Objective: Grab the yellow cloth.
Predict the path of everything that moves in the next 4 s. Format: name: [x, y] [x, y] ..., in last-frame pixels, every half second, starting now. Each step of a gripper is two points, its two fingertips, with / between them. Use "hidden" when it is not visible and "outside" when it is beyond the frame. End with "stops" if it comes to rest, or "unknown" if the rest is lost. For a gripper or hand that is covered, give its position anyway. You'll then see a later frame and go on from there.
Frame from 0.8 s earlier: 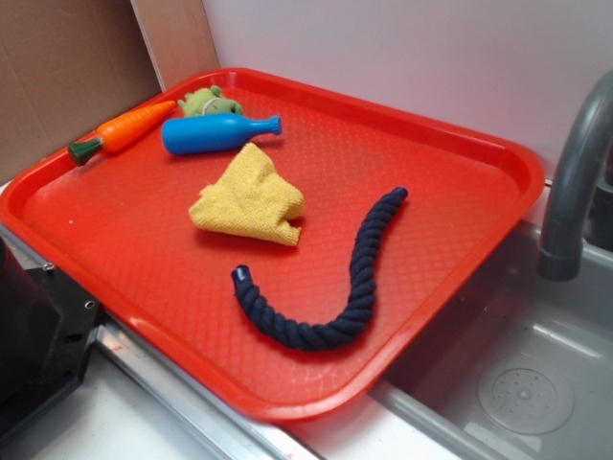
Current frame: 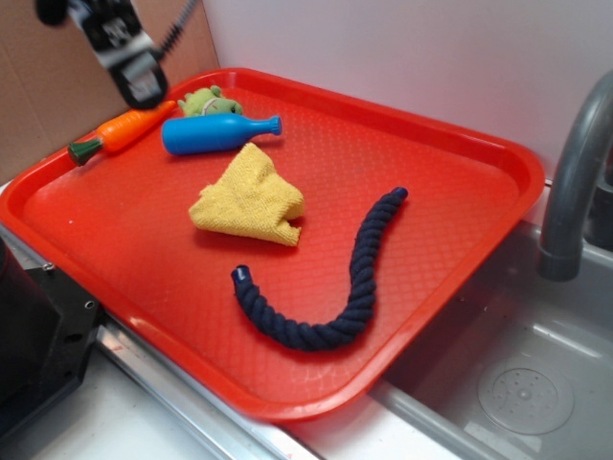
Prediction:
yellow cloth: [249, 200] [249, 200] [249, 200] [249, 200] [250, 200] [252, 197] [255, 196] [257, 196] [222, 180]
robot's right gripper: [131, 64]/[156, 92] [163, 91]/[185, 122] [214, 142]/[232, 181] [238, 197]/[254, 246] [240, 196]/[260, 247] [240, 197]/[262, 247] [242, 183]/[264, 230] [251, 193]/[270, 228] [214, 182]/[228, 196]

